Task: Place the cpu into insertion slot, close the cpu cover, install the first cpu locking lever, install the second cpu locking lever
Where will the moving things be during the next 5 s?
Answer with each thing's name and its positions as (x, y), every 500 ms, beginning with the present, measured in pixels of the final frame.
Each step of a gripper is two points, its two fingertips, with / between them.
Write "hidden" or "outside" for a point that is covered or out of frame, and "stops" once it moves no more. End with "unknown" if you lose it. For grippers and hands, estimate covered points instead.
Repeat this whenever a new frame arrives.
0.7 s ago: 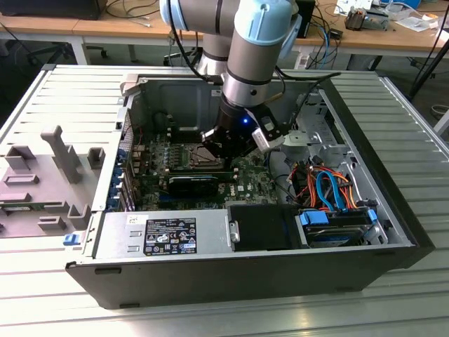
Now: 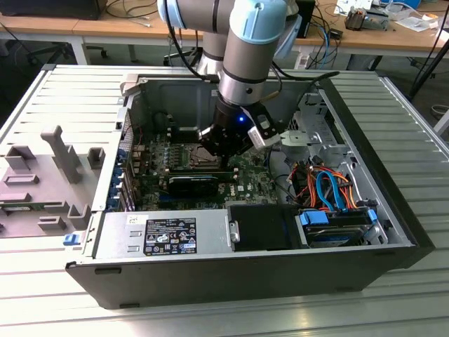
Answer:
gripper: (223, 166)/(222, 166) (220, 165)/(220, 165) (216, 166)/(216, 166) (209, 165)/(208, 165) (204, 164)/(203, 164) (198, 165)/(198, 166) (195, 166)/(195, 166) (188, 166)/(188, 166) stops

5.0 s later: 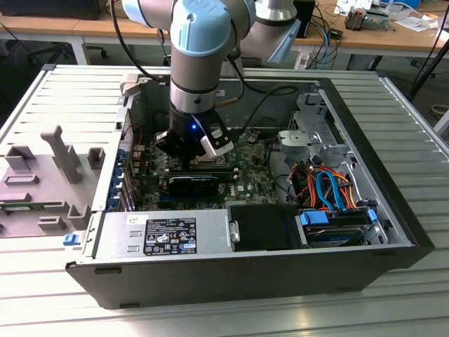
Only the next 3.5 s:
gripper: (186, 166)/(186, 166) (186, 166)/(186, 167) (186, 167)/(186, 167) (186, 167)/(186, 167) (186, 164)/(186, 164) (191, 161)/(190, 161) (204, 160)/(204, 160) (207, 159)/(206, 159)

